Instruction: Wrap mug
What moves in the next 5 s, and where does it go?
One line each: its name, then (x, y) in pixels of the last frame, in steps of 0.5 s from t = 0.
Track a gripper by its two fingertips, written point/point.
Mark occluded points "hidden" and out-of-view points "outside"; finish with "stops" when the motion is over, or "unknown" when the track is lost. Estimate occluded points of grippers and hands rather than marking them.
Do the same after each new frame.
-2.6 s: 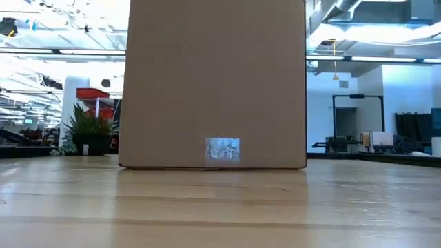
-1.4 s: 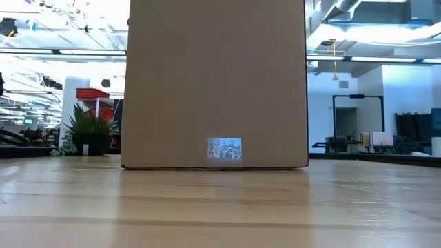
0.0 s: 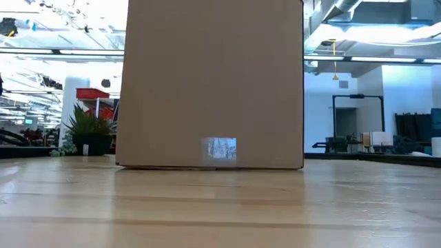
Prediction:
brown cardboard box: (212, 77) (212, 77) (212, 77) (210, 77) (206, 77) (196, 78) (189, 79) (187, 79) (183, 78) (154, 75) (136, 74)

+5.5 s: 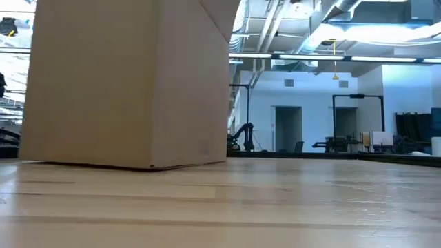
brown cardboard box: (131, 72) (140, 69) (155, 69) (193, 72) (236, 70) (277, 68) (303, 67) (305, 67) (310, 68) (296, 68) (267, 69)
left gripper: outside outside outside outside (135, 19)/(138, 16) (139, 33)/(143, 30) (149, 37)/(153, 34) (208, 15)/(210, 12) (240, 30)/(243, 28) (227, 28)/(230, 25) outside

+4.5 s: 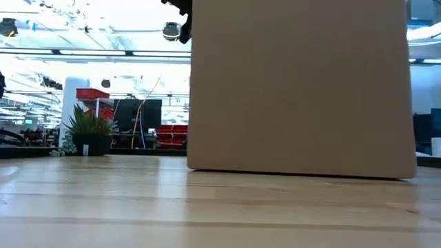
brown cardboard box: (296, 68) (267, 69) (238, 70) (218, 70) (214, 70) (212, 70) (207, 70) (206, 70) (201, 71) stops

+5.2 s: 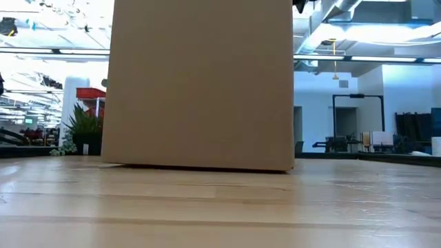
brown cardboard box: (201, 71) (207, 78) (212, 86) stops
left gripper: outside (187, 10)/(190, 7) outside outside outside (114, 33)/(113, 29) (120, 53)/(118, 49) (123, 73)/(123, 70) (124, 77)/(123, 74) stops
right gripper: (262, 14)/(260, 4) (264, 24)/(263, 13) (266, 29)/(265, 18) outside (327, 17)/(329, 7) (333, 52)/(335, 42) (337, 72)/(340, 62) (337, 76)/(339, 67) stops

